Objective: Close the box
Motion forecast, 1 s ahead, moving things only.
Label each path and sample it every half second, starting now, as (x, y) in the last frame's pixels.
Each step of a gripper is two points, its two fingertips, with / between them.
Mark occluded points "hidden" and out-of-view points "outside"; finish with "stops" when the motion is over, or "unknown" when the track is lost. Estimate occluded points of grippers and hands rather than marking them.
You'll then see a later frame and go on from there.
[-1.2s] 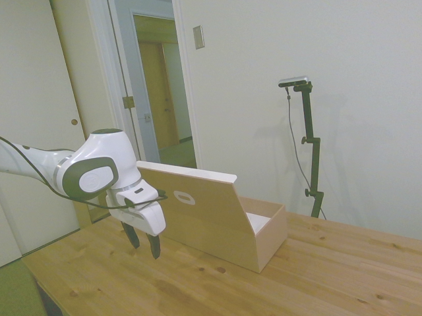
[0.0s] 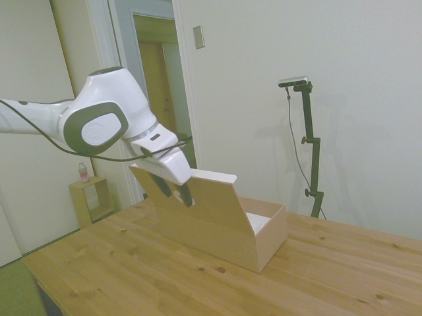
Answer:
cardboard box with hinged lid: (212, 216) (221, 216) (224, 223)
gripper: (184, 207)/(166, 197) (215, 194)/(197, 185) (188, 208)/(171, 197)

